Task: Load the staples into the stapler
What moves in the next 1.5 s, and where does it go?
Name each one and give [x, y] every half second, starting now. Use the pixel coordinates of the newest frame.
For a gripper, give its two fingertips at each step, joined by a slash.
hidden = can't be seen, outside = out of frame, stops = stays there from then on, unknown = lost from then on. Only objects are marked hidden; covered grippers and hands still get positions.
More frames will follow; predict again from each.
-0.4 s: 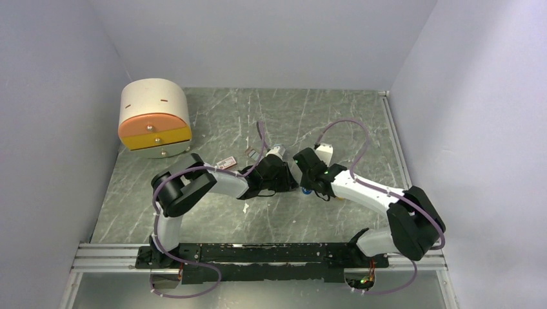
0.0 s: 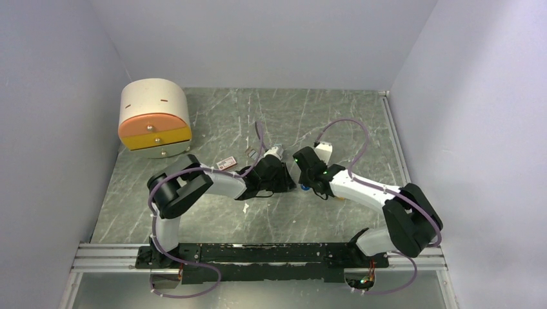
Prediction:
robot's left gripper: [290, 187]/[294, 186] [278, 185]/[285, 185] [251, 160]/[270, 162] [165, 139]/[193, 137]
robot's right gripper: [304, 178]/[311, 179] [303, 176]/[318, 179] [316, 147]/[341, 153] [351, 142]/[377, 153]

